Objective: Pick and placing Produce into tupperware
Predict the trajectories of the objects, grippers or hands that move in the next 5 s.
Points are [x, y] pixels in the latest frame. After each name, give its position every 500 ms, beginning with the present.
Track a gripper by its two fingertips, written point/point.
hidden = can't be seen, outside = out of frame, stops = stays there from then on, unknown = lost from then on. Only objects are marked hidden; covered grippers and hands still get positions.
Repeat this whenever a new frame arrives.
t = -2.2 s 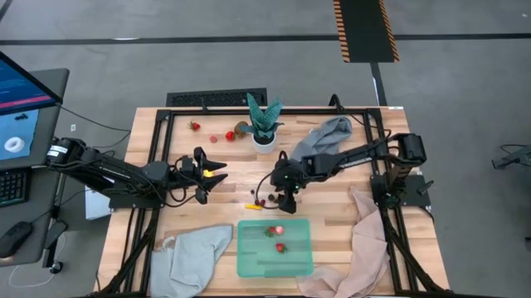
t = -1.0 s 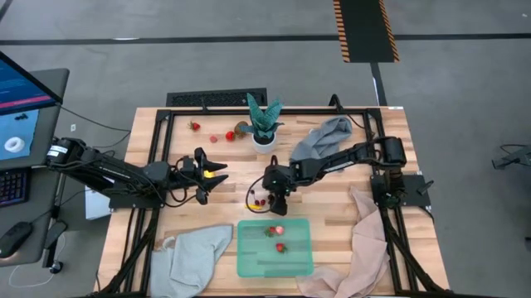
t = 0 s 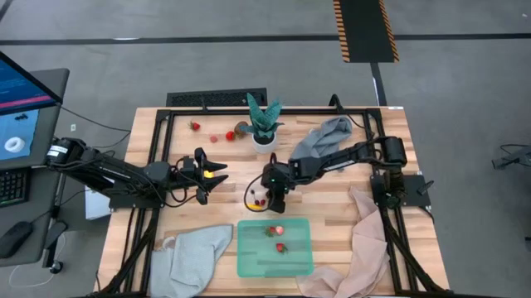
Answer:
dark blackberry: [268, 195] hidden hidden hidden [261, 239] stops
robot's right gripper: [268, 197]/[269, 191] [263, 197]/[264, 191] [259, 219]/[259, 213] [260, 234]/[261, 227] [260, 238]/[261, 231] [259, 240]/[261, 227] [249, 214]/[250, 202] [248, 204]/[250, 194] [252, 199]/[253, 191] stops

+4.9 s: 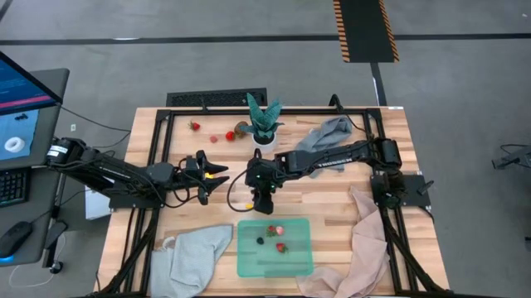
robot's right gripper: [253, 201]/[254, 193] [254, 201]/[254, 193] [255, 201]/[256, 194] [256, 203]/[256, 195] [257, 201]/[258, 194] [257, 196]/[259, 188] [258, 195]/[259, 187] [258, 196]/[259, 188] [257, 198]/[259, 191] [258, 199]/[260, 191] [261, 208]/[262, 200]

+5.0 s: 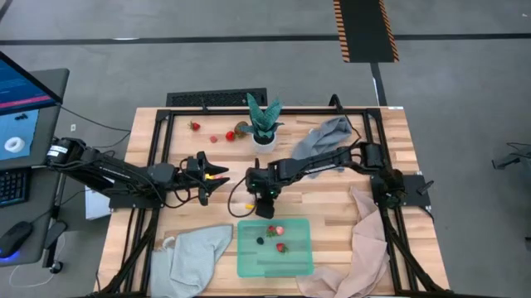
robot's right gripper: [261, 208]/[262, 200] [258, 210]/[259, 202] [258, 211]/[259, 203] [258, 215]/[259, 208] [256, 218]/[257, 211] [257, 214]/[258, 207] stops

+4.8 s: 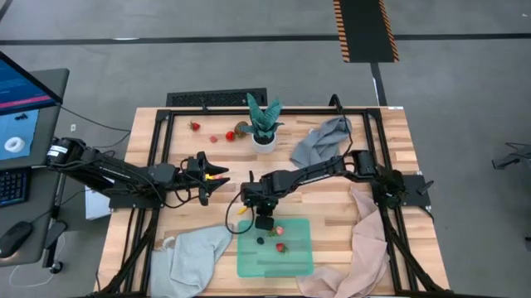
robot's left gripper: [229, 170]/[230, 178] [229, 170]/[230, 178] [229, 170]/[230, 178] [229, 170]/[230, 178] [229, 170]/[230, 178] [229, 171]/[230, 179] [228, 165]/[229, 173] [209, 166]/[208, 175] [197, 165]/[196, 174] stops
robot's right gripper: [261, 214]/[261, 211] [258, 209]/[258, 207] [256, 207]/[256, 204] [252, 217]/[252, 215] [252, 241]/[252, 237] [247, 229]/[246, 218] [240, 204]/[239, 195] [242, 207]/[240, 198] [243, 206]/[241, 198] [246, 209]/[243, 201] [245, 212]/[243, 206]

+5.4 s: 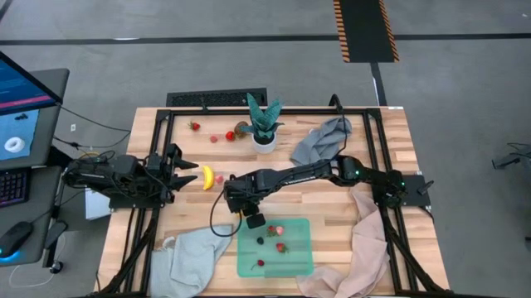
small slim yellow vegetable: [241, 212] [242, 212] [242, 213] hidden hidden hidden hidden hidden hidden hidden [251, 229]
robot's right gripper: [244, 213]/[243, 208] [244, 214]/[242, 209] [244, 216]/[241, 207] [246, 218]/[244, 211] [243, 211]/[242, 209] [239, 204]/[239, 202] [242, 225]/[241, 222] [248, 237]/[247, 231] [249, 222]/[248, 210] [251, 194]/[252, 185] [254, 191]/[254, 183]

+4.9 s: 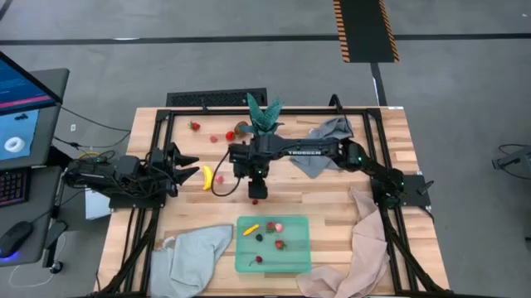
small dark red berry: [255, 202] [255, 202] [255, 202] [255, 202] [255, 202] [253, 201] [250, 198] [247, 194] [246, 213] [248, 228] hidden
robot's left gripper: [200, 159]/[200, 167] [199, 156]/[199, 164] [199, 156]/[200, 164] [199, 156]/[200, 164] [199, 156]/[200, 164] [199, 156]/[200, 164] [199, 156]/[200, 164] [198, 154]/[199, 162] [196, 149]/[198, 157] [199, 156]/[200, 164] [198, 153]/[201, 159]
robot's right gripper: [254, 190]/[254, 181] [254, 193]/[253, 186] [256, 191]/[255, 184] [257, 196]/[257, 189] [257, 197]/[256, 191] [256, 196]/[256, 196] [255, 191]/[255, 191] [252, 187]/[252, 187] [253, 209]/[253, 209] [254, 227]/[254, 225] [255, 229]/[255, 225]

